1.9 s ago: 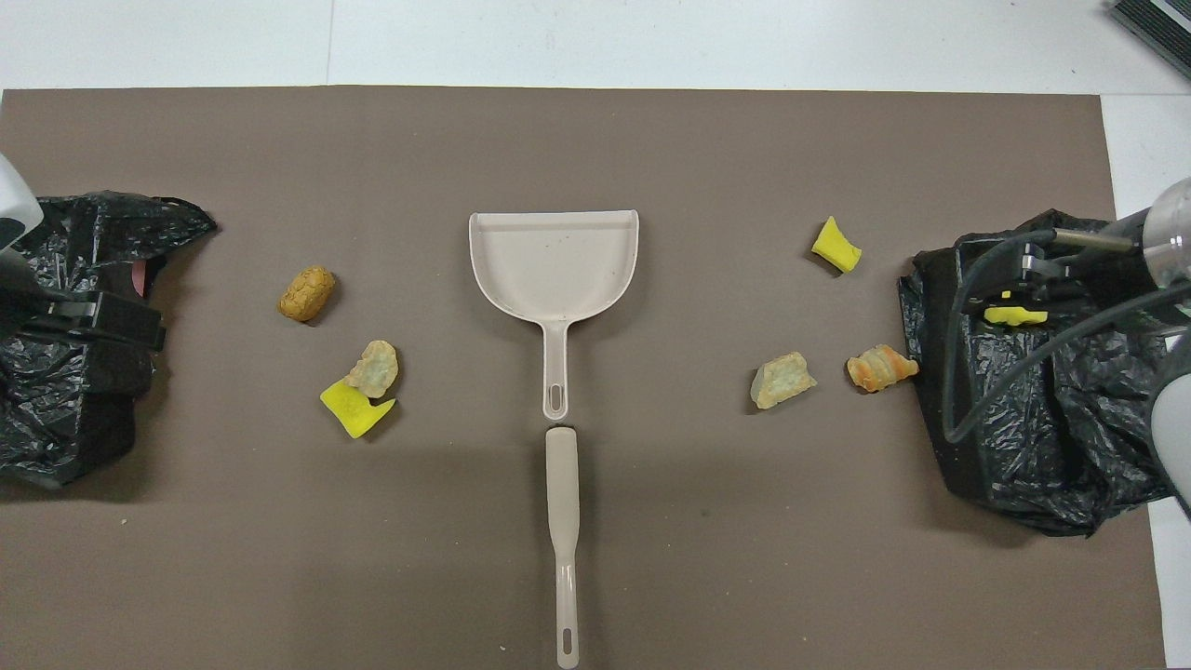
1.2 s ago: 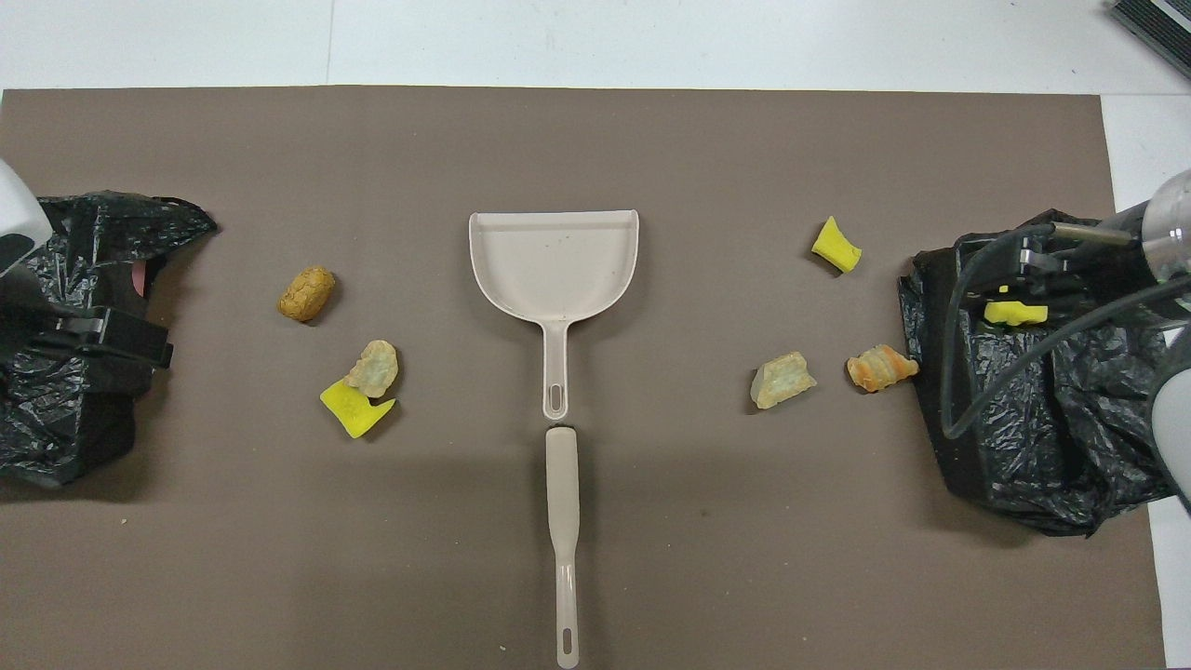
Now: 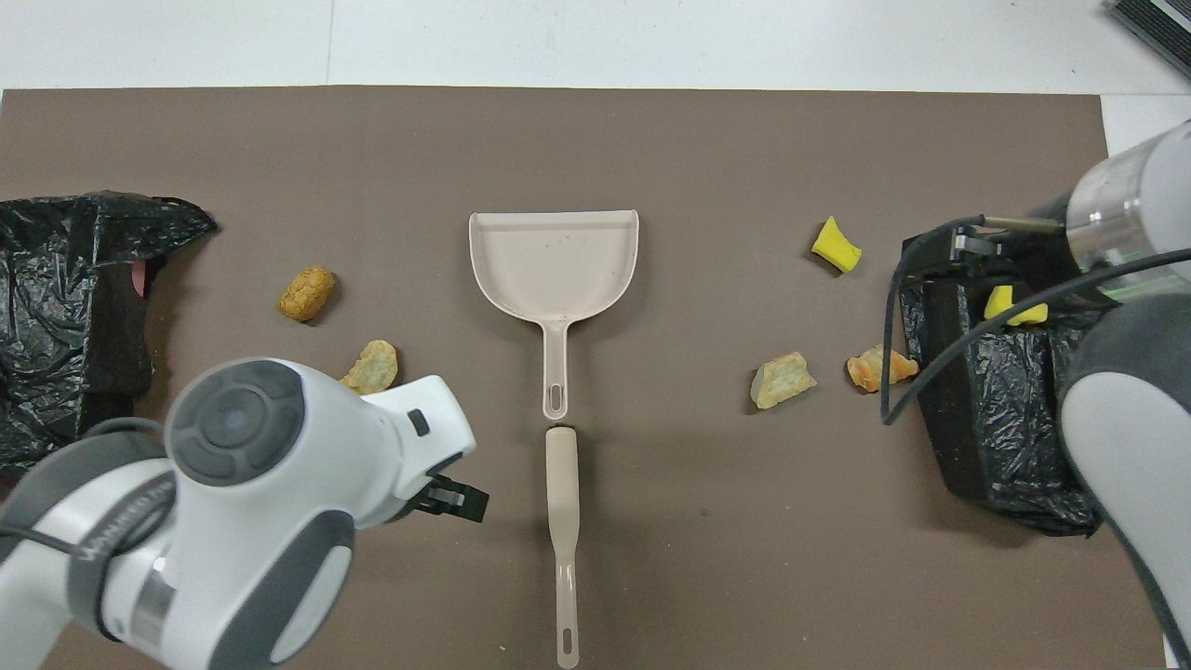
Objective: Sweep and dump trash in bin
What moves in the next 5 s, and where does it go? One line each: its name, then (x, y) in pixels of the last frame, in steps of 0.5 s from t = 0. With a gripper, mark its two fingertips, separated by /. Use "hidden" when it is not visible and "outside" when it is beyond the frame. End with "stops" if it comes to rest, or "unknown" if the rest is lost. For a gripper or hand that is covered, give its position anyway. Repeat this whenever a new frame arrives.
beige dustpan: (553, 290) (553, 290) (553, 290) (553, 290) (553, 290) (558, 281) (569, 257) (581, 296) (589, 301) (593, 316) (584, 333)
beige hand brush: (564, 540) (564, 540) hidden hidden hidden (480, 523) (416, 487) (325, 414) (272, 376) (222, 351) (290, 362)
large yellow sponge scrap: hidden (355, 406) (355, 406) (355, 406) (355, 406) (355, 406) (355, 406) hidden (311, 353) (303, 335) (348, 331)
pale striped bread piece: (372, 369) (372, 369) (372, 369) (372, 369) (372, 369) (372, 369) (372, 369) hidden (333, 343) (346, 360) (360, 367)
robot's left gripper: (487, 513)/(409, 493) (584, 578)/(511, 570) (602, 584)/(539, 584) (575, 583)/(555, 583) (548, 570)/(529, 572) (498, 563)/(479, 565) (416, 531)/(396, 528) (327, 453)/(305, 452) (248, 393)/(226, 394) (243, 402)/(223, 404) (328, 402)/(310, 409)
robot's right gripper: (979, 288)/(879, 276) (809, 313)/(719, 304) (645, 356)/(578, 350) (587, 372)/(533, 372) (571, 374)/(548, 374) (583, 361)/(560, 363) (653, 316)/(635, 332) (679, 309)/(669, 331) (706, 282)/(705, 306) (686, 294)/(686, 317) (678, 310)/(678, 333)

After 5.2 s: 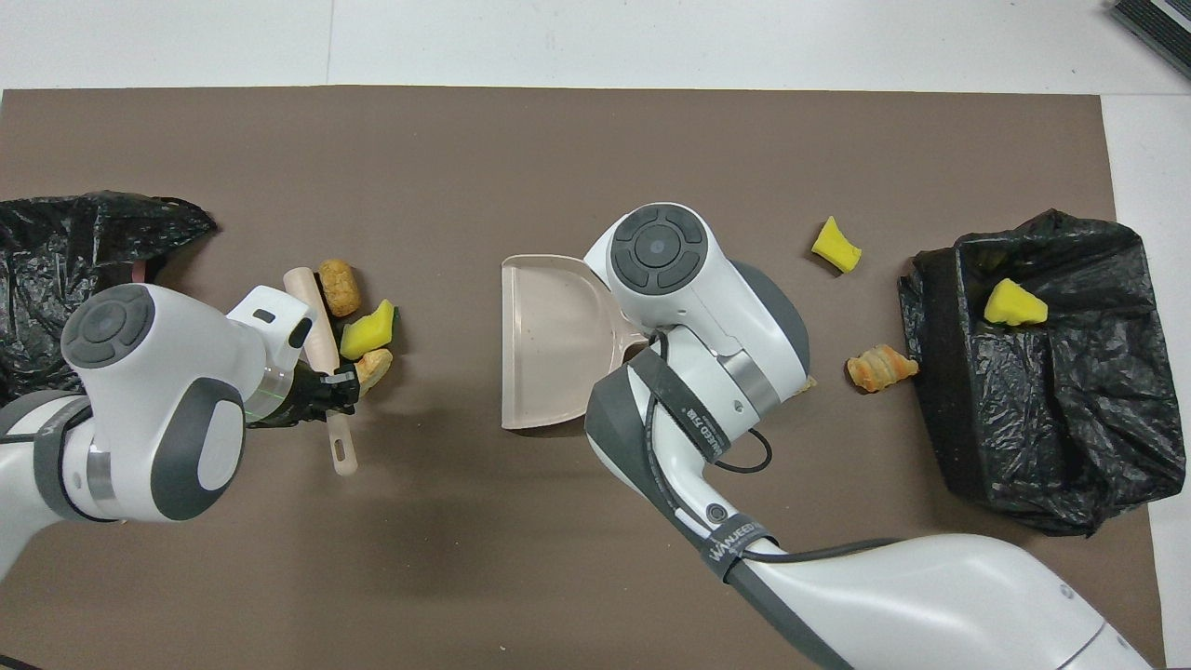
beige dustpan: (581, 341) (575, 361) (575, 361) (575, 361) (574, 364) (574, 368) (575, 370) (592, 337) (646, 303) (853, 322) (1078, 358)
beige hand brush: (322, 367) (412, 371) (498, 391) (516, 386) (448, 359) (461, 372) (484, 381) (433, 364) (429, 372) (479, 446) (525, 519)
brown potato-shaped nugget: (339, 287) (413, 287) (462, 305) (482, 311) (480, 311) (514, 323) (539, 332) (558, 300) (616, 266) (825, 284) (1050, 322)
large yellow sponge scrap: (368, 329) (446, 318) (523, 313) (554, 310) (540, 316) (557, 324) (571, 331) (594, 301) (654, 270) (870, 287) (1101, 322)
pale striped bread piece: (367, 370) (443, 367) (522, 398) (551, 418) (542, 424) (543, 428) (543, 430) (567, 399) (624, 370) (834, 393) (1060, 433)
robot's left gripper: (365, 403)/(348, 411) (451, 406)/(435, 414) (541, 444)/(523, 449) (540, 424)/(521, 429) (445, 385)/(427, 390) (464, 416)/(447, 414) (481, 425)/(463, 422) (430, 397)/(412, 399) (462, 432)/(443, 435) (520, 534)/(501, 536) (544, 556)/(514, 560)
robot's right gripper: (674, 324)/(675, 348) (671, 333)/(672, 356) (671, 333)/(672, 356) (670, 333)/(672, 356) (666, 336)/(668, 359) (667, 342)/(668, 365) (667, 338)/(668, 361) (693, 302)/(695, 326) (823, 272)/(823, 299) (1061, 286)/(1062, 314) outside

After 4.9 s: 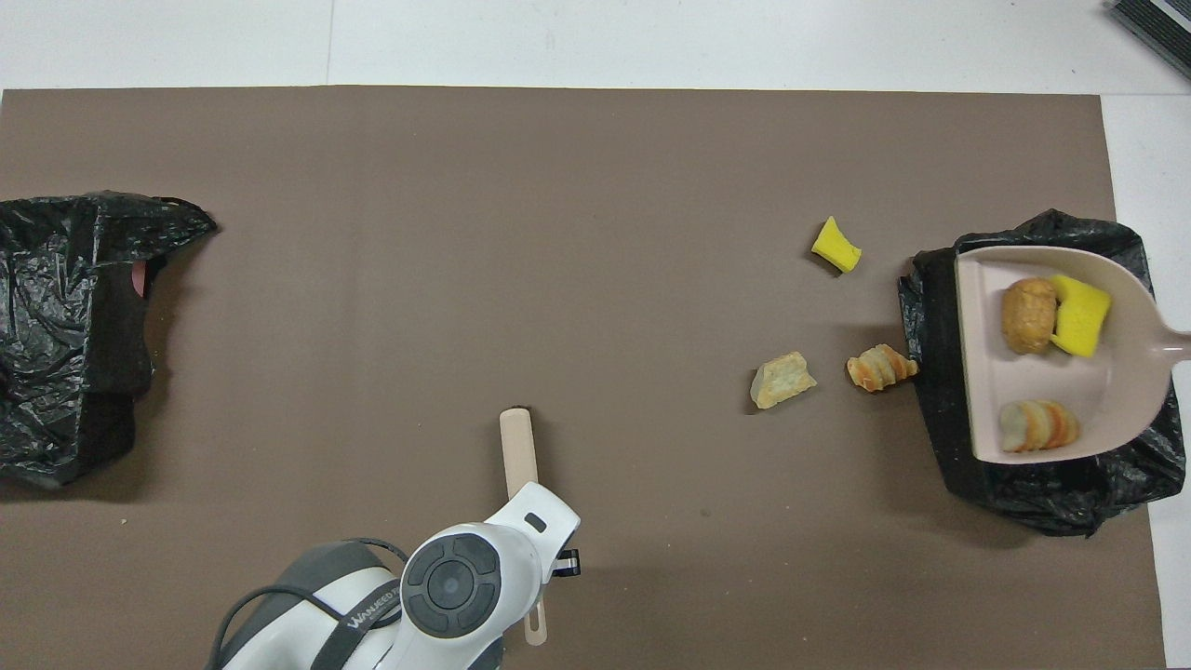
beige dustpan: (1055, 352) (1144, 378) (1139, 380) (1141, 391) (1145, 384) (1104, 342) (1000, 278) (788, 213) (616, 208) (546, 230) (524, 257)
brown potato-shaped nugget: (1029, 314) (1113, 344) (1089, 348) (1003, 356) (993, 349) stops
large yellow sponge scrap: (1079, 314) (1165, 342) (1141, 350) (1080, 368) (1058, 383) (1046, 396) (1046, 396) hidden (1046, 396) stops
pale striped bread piece: (1038, 426) (1126, 452) (1104, 449) (1030, 452) (1018, 451) (1007, 450) (1007, 450) hidden (1007, 450) stops
robot's left gripper: (542, 561)/(522, 563) (544, 505)/(474, 517) (461, 412)/(391, 422) (336, 368)/(264, 372) (230, 367)/(150, 368) (169, 353)/(74, 350) (171, 330)/(76, 327) (170, 331)/(74, 327) (165, 328)/(68, 324) (167, 327)/(70, 321) (174, 334)/(76, 327)
robot's right gripper: outside outside outside outside outside outside (1053, 326)/(1027, 349) (812, 294)/(783, 301) (619, 295)/(592, 296) (536, 333)/(512, 332) (530, 341)/(506, 340)

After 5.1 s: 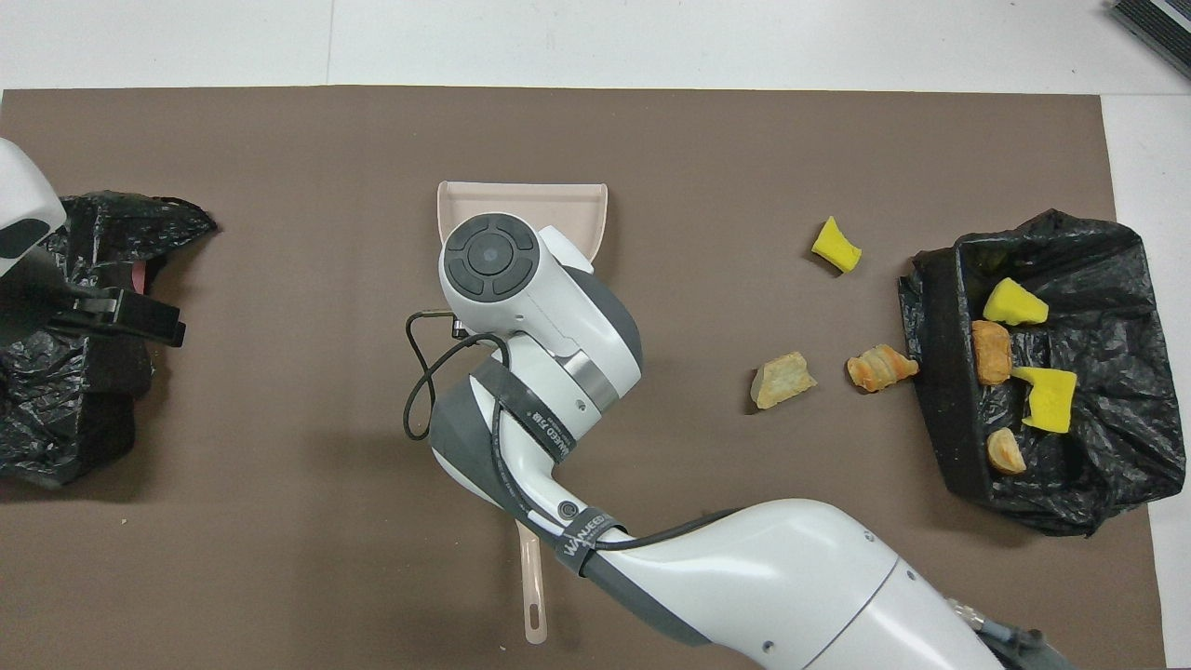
beige dustpan: (521, 262) (521, 262) (521, 262) (521, 262) (521, 262) (521, 262) (506, 237) (488, 217) (469, 225) (447, 241) (489, 297)
beige hand brush: (527, 517) hidden hidden (527, 517) (527, 517) (527, 517) (529, 517) (557, 507) (686, 470) (856, 422) (888, 414)
robot's left gripper: (178, 334)/(81, 327) (219, 328)/(125, 315) (330, 320)/(244, 307) (477, 319)/(401, 311) (548, 330)/(479, 325) (543, 338)/(500, 335) (515, 321)/(492, 320) (463, 294)/(439, 289) (378, 301)/(358, 286) (355, 314)/(344, 292) (407, 375)/(400, 352)
robot's right gripper: (530, 341)/(505, 340) (547, 346)/(479, 343) (584, 418)/(501, 417) (567, 518)/(487, 524) (561, 571)/(488, 581) (567, 578)/(505, 587) (550, 592)/(529, 595) (610, 572)/(588, 573) (777, 524)/(754, 519) (899, 493)/(876, 491) (941, 483)/(917, 482)

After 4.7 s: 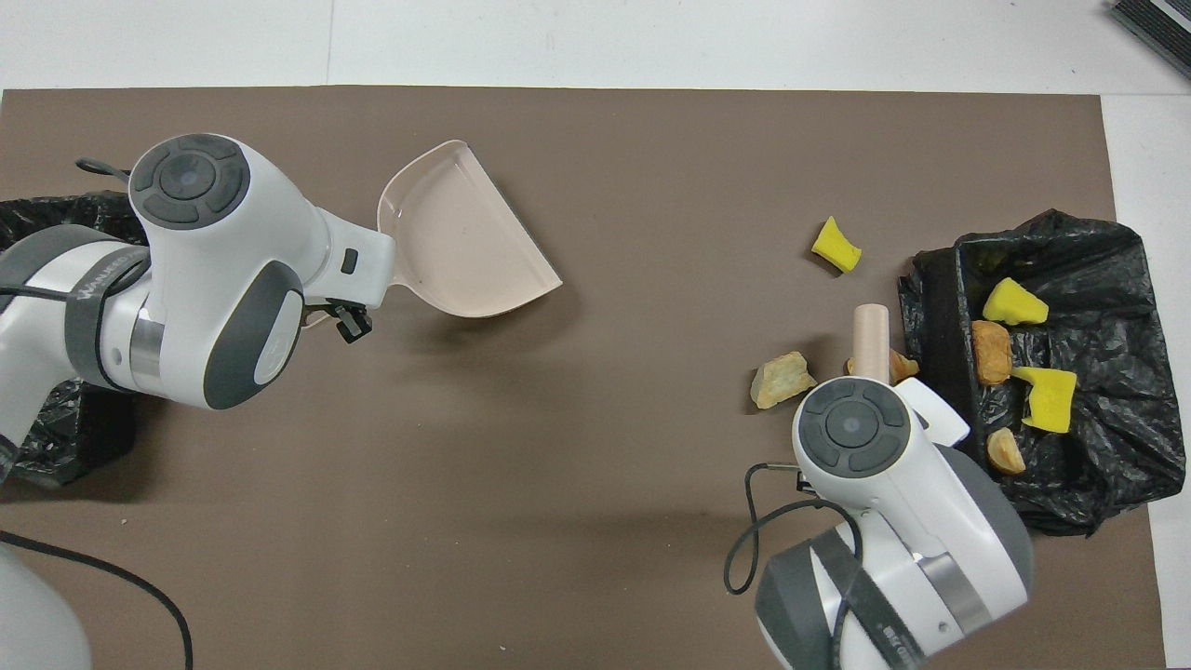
beige dustpan: (449, 246) (508, 321) (538, 359) (545, 373) (548, 383) (549, 385) stops
beige hand brush: (867, 419) (897, 412) (864, 409) (762, 400) (736, 376) (792, 350) (889, 375) (910, 405) (885, 410) (741, 428) (672, 397)
pale dumpling-shaped pastry: (782, 380) (782, 380) (782, 380) (715, 378) (667, 378) (675, 383) (678, 386) (677, 385) (677, 385) (610, 393) (575, 397)
orange croissant piece: (880, 369) (880, 369) (876, 365) (872, 363) hidden hidden (871, 363) (866, 364) (847, 367) (698, 387) (619, 400)
robot's left gripper: (361, 327)/(351, 305) (425, 384)/(419, 362) (437, 393)/(432, 370) (447, 412)/(442, 389) (448, 421)/(444, 397) (448, 421)/(444, 397) (448, 420)/(444, 397) (450, 422)/(445, 399) (451, 423)/(445, 400) (452, 424)/(447, 401) (463, 424)/(459, 401)
robot's right gripper: (922, 490)/(898, 489) (934, 483)/(911, 483) (901, 472)/(879, 473) (752, 482)/(731, 484) (758, 435)/(736, 435) (879, 419)/(856, 420) (939, 459)/(915, 460) (949, 475)/(926, 478) (858, 475)/(837, 476) (708, 505)/(688, 508) (684, 474)/(663, 477)

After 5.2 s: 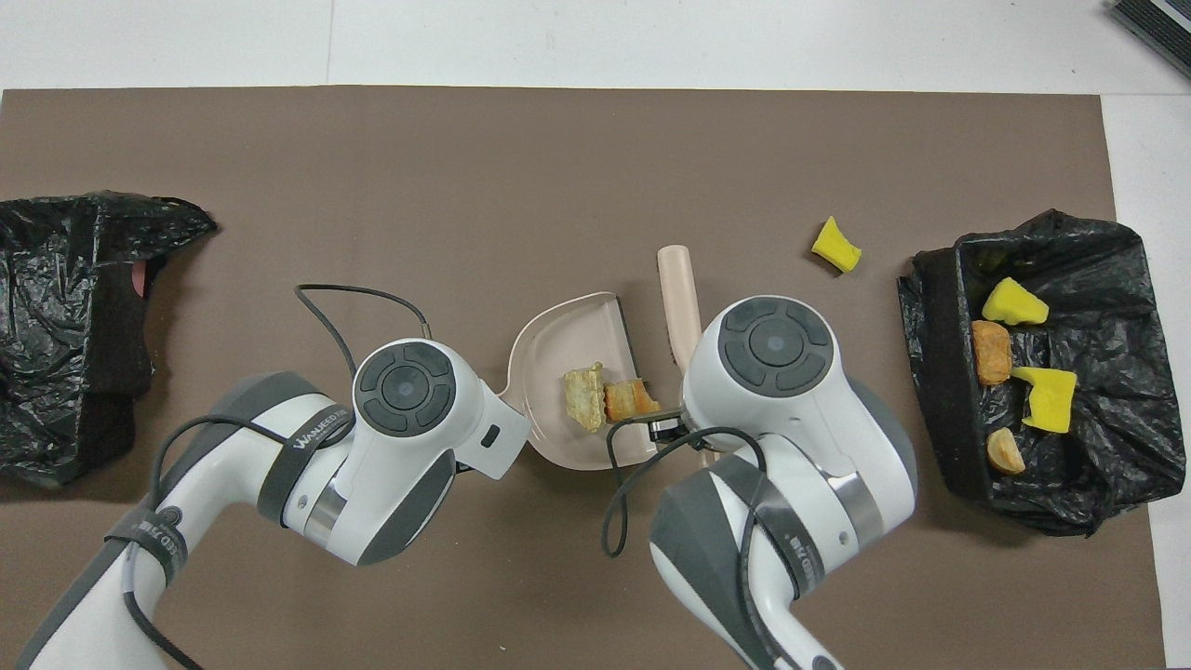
beige dustpan: (562, 385) (562, 385) (562, 385) (562, 383) (563, 381) (568, 381) (568, 376) (528, 345) (433, 272) (298, 282) (177, 292)
beige hand brush: (692, 359) (839, 276) (885, 260) (838, 285) (698, 345) (647, 380) (644, 385) (651, 413) (584, 495) (571, 522) (560, 545)
pale dumpling-shaped pastry: (584, 396) (584, 396) (584, 396) (582, 392) (575, 392) (560, 409) (560, 408) (522, 375) (429, 305) (292, 317) (169, 329)
orange croissant piece: (633, 400) (633, 400) (633, 400) (632, 395) (625, 392) (610, 416) (607, 419) (569, 386) (477, 320) (340, 335) (216, 350)
small yellow sponge scrap: (836, 246) hidden (833, 246) (795, 258) (650, 324) (600, 362) (601, 359) (563, 328) (470, 259) (339, 269) (221, 281)
robot's left gripper: (463, 423)/(458, 401) (463, 423)/(458, 401) (463, 424)/(458, 401) (462, 426)/(456, 404) (466, 433)/(458, 411) (477, 438)/(468, 416) (472, 426)/(464, 405) (412, 377)/(405, 355) (326, 318)/(319, 295) (196, 295)/(192, 270) (19, 329)/(20, 303)
robot's right gripper: (715, 430)/(694, 433) (868, 339)/(847, 345) (934, 321)/(913, 327) (866, 345)/(847, 351) (727, 409)/(710, 418) (685, 455)/(667, 465) (693, 479)/(672, 487) (666, 500)/(643, 502) (597, 577)/(575, 577) (569, 626)/(548, 627) (578, 626)/(546, 628)

